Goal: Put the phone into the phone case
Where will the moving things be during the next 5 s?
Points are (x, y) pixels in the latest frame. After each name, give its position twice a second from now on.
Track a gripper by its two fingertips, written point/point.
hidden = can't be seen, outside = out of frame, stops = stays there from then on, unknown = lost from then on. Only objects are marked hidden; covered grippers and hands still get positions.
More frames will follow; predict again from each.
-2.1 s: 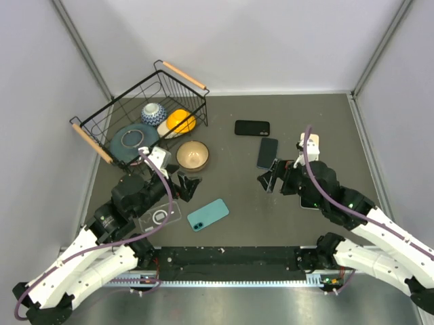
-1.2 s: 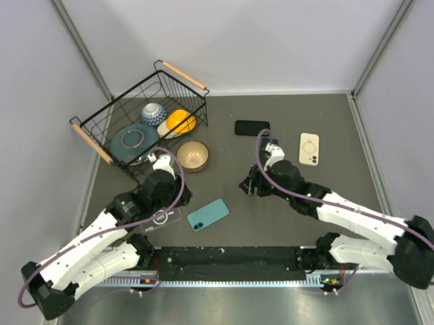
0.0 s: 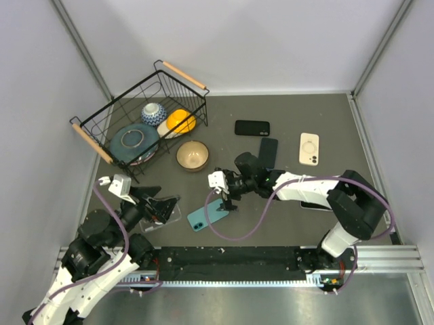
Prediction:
teal phone: (208, 215) (208, 215) (208, 215) (208, 215) (209, 213) (216, 208) (226, 207) (229, 209) (224, 214) (221, 219) (223, 223)
robot's left gripper: (160, 187)/(178, 195) (157, 186)/(176, 192) (156, 185)/(175, 192) (155, 186)/(174, 193) (156, 186)/(174, 192) (162, 186)/(180, 191) (176, 195)/(193, 195) (189, 204)/(204, 202) (196, 214)/(208, 209) (199, 212)/(210, 207) (204, 212)/(211, 207)
robot's right gripper: (216, 210)/(213, 186) (215, 215)/(210, 192) (211, 223)/(204, 201) (209, 224)/(203, 203) (208, 221)/(205, 204) (217, 214)/(219, 198) (225, 211)/(231, 196) (226, 213)/(235, 202) (219, 216)/(228, 207) (214, 220)/(220, 212) (215, 222)/(224, 211)

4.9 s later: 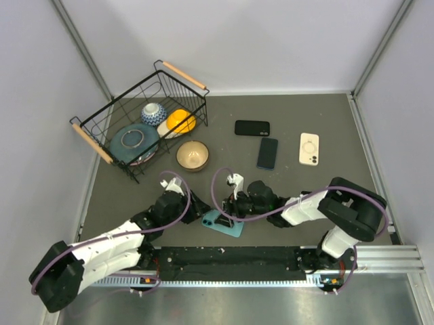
teal phone: (223, 223) (223, 223) (223, 223) (223, 222) (225, 221) (227, 217) (228, 216) (228, 217) (235, 219) (239, 221) (241, 224)
robot's left gripper: (205, 212)/(212, 208) (183, 199)/(199, 190) (153, 193)/(168, 181) (153, 200)/(169, 189) (167, 207)/(182, 198) (185, 207)/(200, 201) (200, 213)/(213, 206) (211, 212)/(221, 204) (218, 215)/(223, 211) (223, 212)/(227, 209) (227, 214)/(230, 211)
robot's right gripper: (214, 221)/(222, 211) (214, 227)/(223, 206) (219, 230)/(226, 209) (217, 230)/(225, 211) (218, 226)/(226, 212) (222, 220)/(231, 208) (222, 220)/(230, 208) (221, 221)/(228, 209) (220, 222)/(230, 207) (224, 222)/(232, 209) (225, 227)/(231, 212)

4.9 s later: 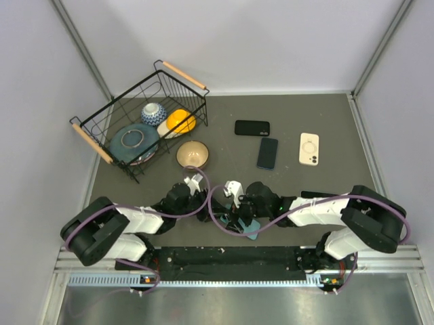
teal phone: (241, 223) (242, 224) (235, 221) (228, 214) (223, 209) (221, 211) (225, 204) (241, 192) (249, 193) stops
robot's left gripper: (227, 214)/(230, 211) (233, 211)/(233, 211) (227, 207)/(227, 207) (216, 204)/(216, 204) (210, 203)/(210, 203) (208, 206)/(208, 205) (202, 214)/(212, 198) (172, 203)/(182, 186) (155, 221)/(161, 209) (155, 229)/(158, 216) (158, 234)/(160, 224)
robot's right gripper: (225, 226)/(232, 212) (228, 228)/(233, 212) (233, 224)/(242, 204) (230, 224)/(239, 207) (230, 214)/(231, 211) (227, 211)/(227, 211) (231, 208)/(231, 208) (246, 199)/(246, 199) (252, 201)/(253, 201) stops

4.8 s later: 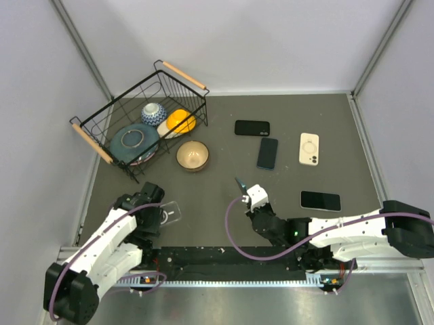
teal phone: (246, 194) (248, 196) (250, 198) (252, 200) (251, 204) (248, 207) (237, 210) (231, 218) (227, 217) (223, 217) (221, 217)
clear phone case: (160, 217) (177, 216) (194, 216) (210, 216) (217, 218) (222, 220) stops
robot's left gripper: (157, 233)/(160, 220) (158, 231)/(159, 227) (171, 216)/(171, 216) (200, 213)/(200, 213) (210, 213)/(218, 213) (202, 200)/(202, 200) (204, 218)/(204, 218) (211, 221)/(211, 221) (211, 225)/(211, 225) stops
robot's right gripper: (250, 203)/(251, 202) (250, 202)/(251, 202) (249, 200)/(250, 199) (258, 209)/(258, 209) (263, 212)/(263, 211) (249, 216)/(249, 216) (237, 218)/(237, 218) (232, 228)/(233, 228) (228, 224)/(229, 224) (222, 224)/(222, 224) (220, 223)/(223, 224)

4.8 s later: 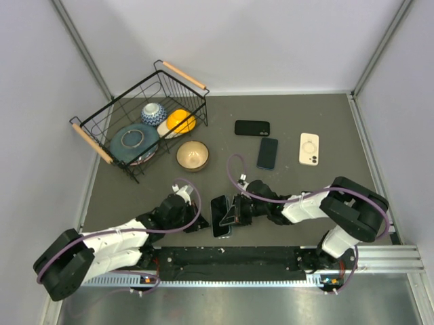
teal phone: (220, 217) (222, 217) (223, 217) (223, 217) (222, 217) (223, 217) (223, 217) (224, 217) (224, 216) (224, 215) (229, 217)
robot's left gripper: (211, 225)/(211, 225) (210, 225)/(210, 225) (208, 213)/(212, 212) (208, 216)/(212, 215) (211, 216)/(214, 215) (212, 215)/(213, 215) (213, 215)/(213, 215) (214, 215)/(214, 215) (215, 216)/(216, 216) (217, 221)/(217, 221) (216, 221)/(217, 221)
robot's right gripper: (221, 224)/(221, 224) (223, 221)/(230, 223) (230, 220)/(237, 221) (230, 222)/(234, 223) (229, 223)/(230, 223) (224, 220)/(232, 221) (225, 218)/(235, 219) (222, 218)/(231, 219) (226, 216)/(229, 217) (222, 213)/(226, 215) (230, 216)/(232, 217)

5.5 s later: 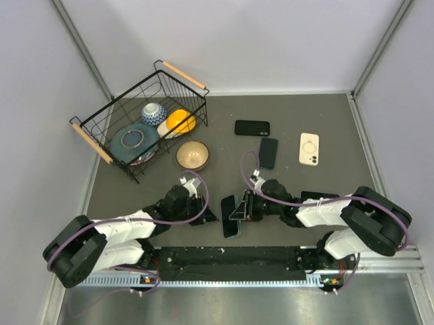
teal phone: (231, 217) (229, 216) (228, 217) (227, 218) (228, 218) (231, 213) (230, 205) (228, 210) (227, 211) (226, 213) (228, 219)
clear phone case: (231, 217) (230, 216) (228, 217) (227, 218) (229, 218) (232, 213) (230, 205) (228, 210) (227, 211) (226, 213) (228, 219)
robot's left gripper: (216, 220)/(218, 219) (216, 222)/(219, 221) (218, 221)/(221, 220) (218, 221)/(222, 220) (219, 220)/(222, 220) (213, 207)/(220, 207) (217, 206)/(222, 208) (224, 208)/(226, 209) (223, 209)/(223, 209) (223, 209)/(223, 209) (224, 217)/(224, 217)
robot's right gripper: (230, 217)/(233, 218) (231, 215)/(234, 216) (230, 216)/(233, 216) (230, 218)/(230, 218) (230, 219)/(232, 219) (236, 211)/(236, 211) (236, 209)/(236, 208) (234, 212)/(234, 211) (236, 217)/(236, 215) (236, 222)/(236, 221) (237, 216)/(240, 211)

